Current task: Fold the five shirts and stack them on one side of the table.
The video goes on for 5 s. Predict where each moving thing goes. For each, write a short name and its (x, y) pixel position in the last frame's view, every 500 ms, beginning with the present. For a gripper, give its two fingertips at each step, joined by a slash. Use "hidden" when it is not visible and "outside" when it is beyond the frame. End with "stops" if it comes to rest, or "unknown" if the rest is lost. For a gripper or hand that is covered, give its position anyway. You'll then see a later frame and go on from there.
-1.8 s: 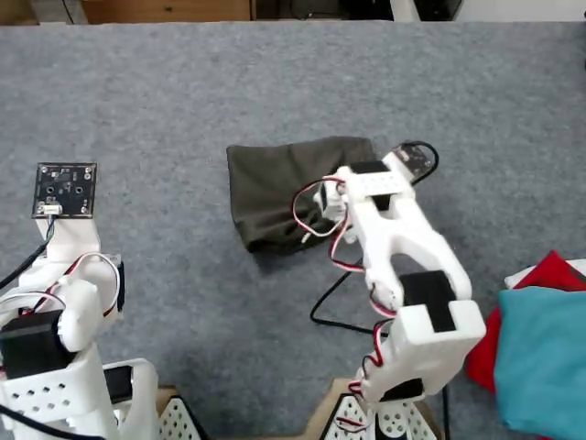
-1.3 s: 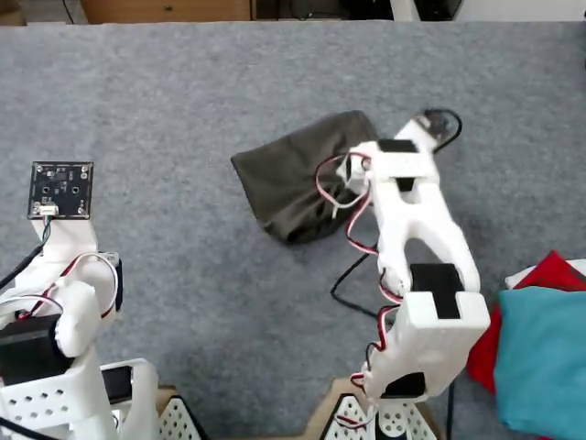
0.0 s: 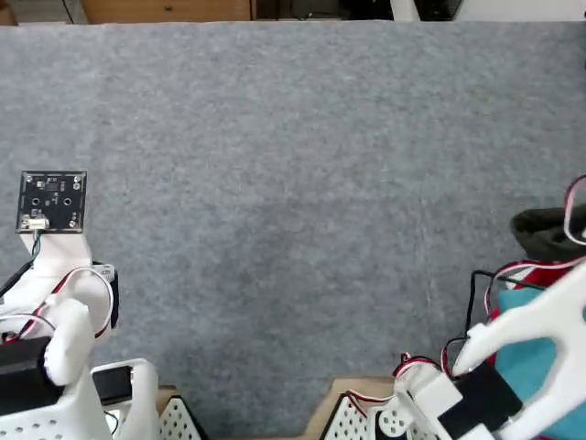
dark olive folded shirt: (570, 242) (572, 269) (575, 296) (575, 312) (572, 321) (570, 330) stops
left gripper: (78, 270)/(87, 270) (68, 275)/(77, 274) (57, 279)/(66, 277) (52, 281)/(61, 279) (50, 281)/(59, 279) (48, 281)/(57, 279) (56, 287)/(65, 284) (67, 293)/(76, 289) (79, 294)/(88, 292) (91, 301)/(100, 299) (101, 312)/(110, 309)
right gripper: outside outside outside outside outside outside outside (438, 251)/(448, 250) (416, 273)/(426, 272) (407, 285)/(416, 284) (402, 292)/(411, 291)

